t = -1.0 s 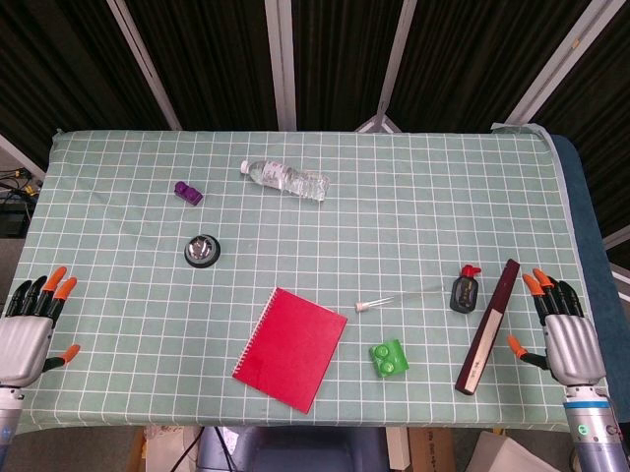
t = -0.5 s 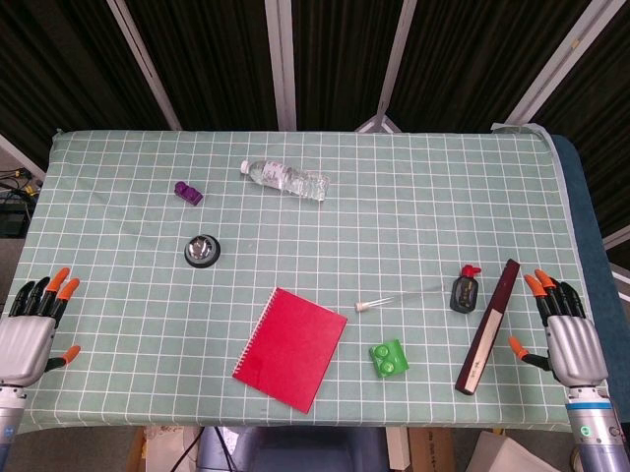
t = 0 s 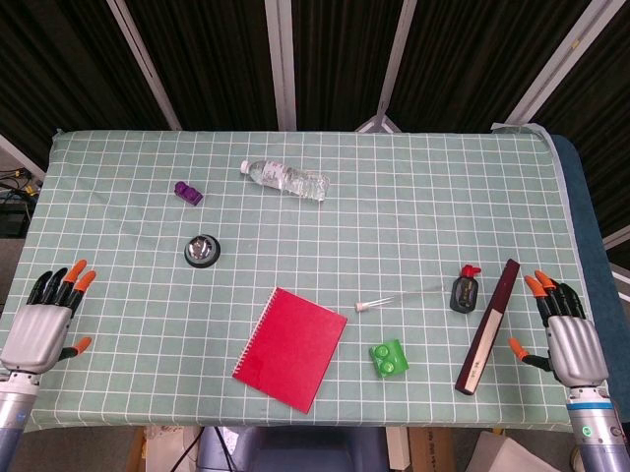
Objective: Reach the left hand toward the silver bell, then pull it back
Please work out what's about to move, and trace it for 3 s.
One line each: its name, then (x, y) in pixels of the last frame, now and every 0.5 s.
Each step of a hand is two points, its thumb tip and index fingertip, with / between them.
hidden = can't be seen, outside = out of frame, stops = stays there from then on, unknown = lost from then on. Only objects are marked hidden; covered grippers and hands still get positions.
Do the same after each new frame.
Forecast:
left robot hand: (90, 339)/(93, 272) (133, 304)/(148, 241) (169, 297)/(188, 240) (179, 269)/(197, 237) (182, 268)/(199, 232) (172, 262)/(186, 217) (129, 315)/(133, 248)

